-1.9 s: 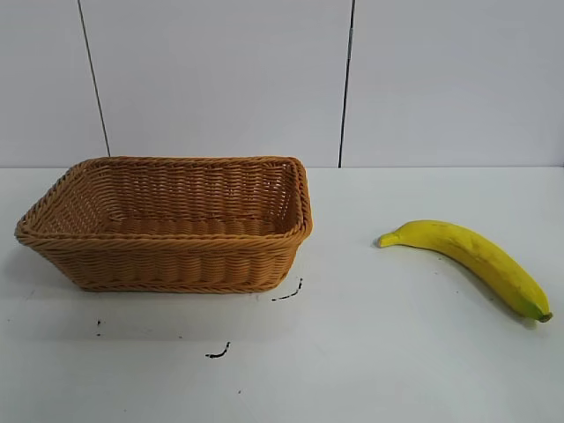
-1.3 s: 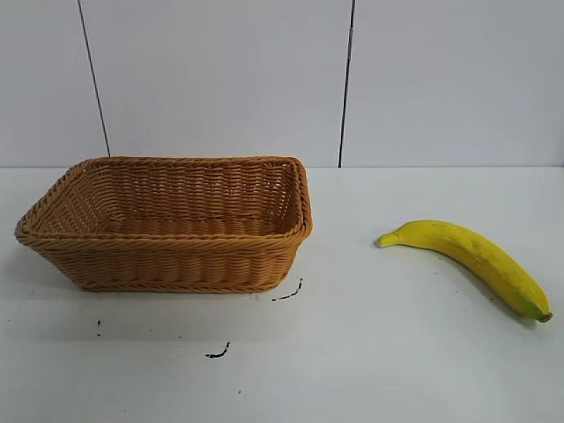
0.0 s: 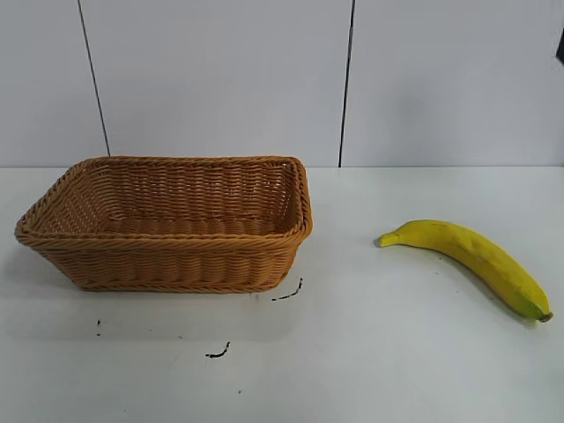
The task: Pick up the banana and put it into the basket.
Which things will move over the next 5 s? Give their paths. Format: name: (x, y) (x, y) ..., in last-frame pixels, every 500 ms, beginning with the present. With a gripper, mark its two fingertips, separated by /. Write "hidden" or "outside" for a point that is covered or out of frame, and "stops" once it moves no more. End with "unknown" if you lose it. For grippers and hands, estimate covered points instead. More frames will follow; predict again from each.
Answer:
yellow banana: (476, 257) (476, 257) (476, 257) (476, 257) (476, 257) (476, 257) (476, 257) (478, 245) (484, 210) (493, 152) (449, 75)
black robot gripper: outside outside (490, 165)/(544, 144) (480, 182)/(532, 163) (469, 199)/(521, 181) (454, 229)/(504, 212) (439, 258)/(488, 239) (442, 250)/(488, 231) (457, 217)/(495, 199) (473, 162)/(506, 143) (429, 85)/(461, 64)

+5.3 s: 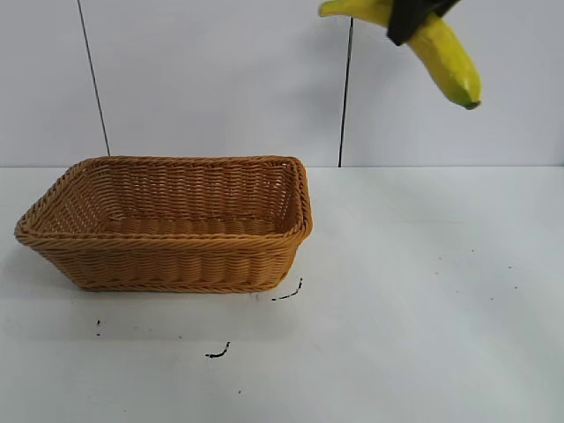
yellow banana: (416, 34) (274, 85) (161, 168) (164, 191) (160, 211) (161, 219) stops
black robot gripper: (396, 45)/(426, 22) (260, 102)/(287, 80) (156, 194)/(179, 174) (158, 210)/(184, 194) (147, 174)/(176, 160) (197, 102)/(236, 84) (331, 63)/(397, 56) (455, 53)/(529, 55) outside outside outside

